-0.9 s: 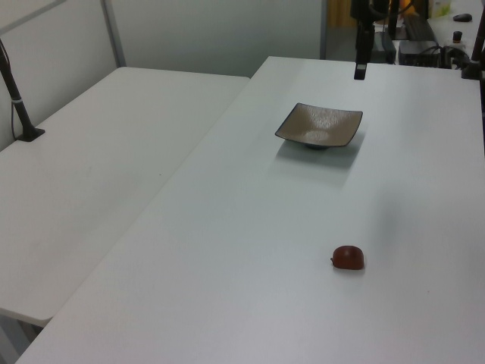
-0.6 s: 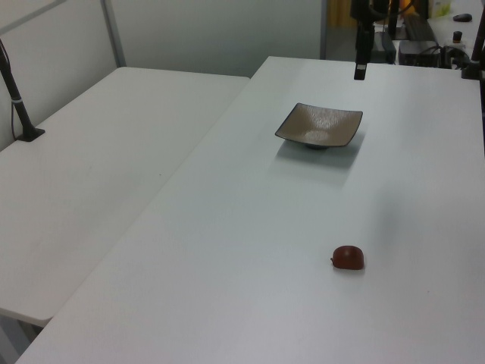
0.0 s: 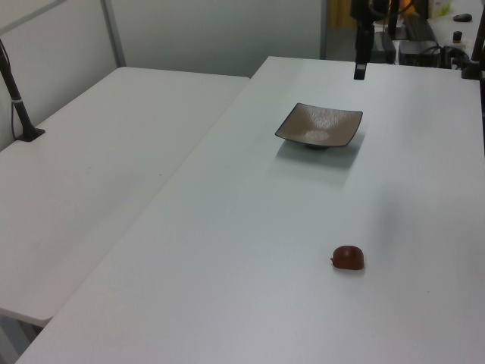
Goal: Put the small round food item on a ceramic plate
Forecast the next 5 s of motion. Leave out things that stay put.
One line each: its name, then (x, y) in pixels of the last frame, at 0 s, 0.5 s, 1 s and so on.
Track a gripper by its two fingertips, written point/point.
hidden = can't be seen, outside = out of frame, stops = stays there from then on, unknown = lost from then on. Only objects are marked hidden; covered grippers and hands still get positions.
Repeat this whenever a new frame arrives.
small round reddish-brown food item: (348, 258) (348, 258) (348, 258) (348, 258) (348, 258) (348, 258) (348, 258) (348, 258) (348, 258) (345, 254) (337, 205)
gripper: (360, 64)/(359, 80) (360, 66)/(358, 81) (358, 78)/(358, 94) (365, 102)/(363, 122) (369, 143)/(372, 167) (356, 187)/(360, 213) (354, 218)/(358, 244) (350, 236)/(354, 263) (349, 247)/(354, 273) (348, 255)/(350, 267) (338, 211)/(339, 222)

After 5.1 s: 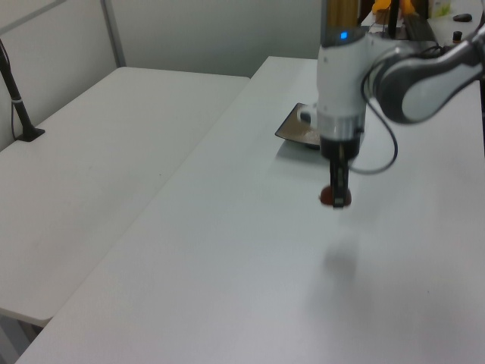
small round reddish-brown food item: (336, 196) (340, 126) (338, 100) (328, 94) (319, 108) (314, 127) stops
gripper: (338, 197)/(339, 207) (343, 126)/(343, 134) (344, 103)/(345, 110) (330, 93)/(329, 101) (319, 111)/(318, 119) (317, 127)/(315, 136) (317, 111)/(314, 128) (337, 68)/(332, 83) (376, 47)/(370, 59) (365, 70)/(358, 84) (360, 71)/(356, 85)

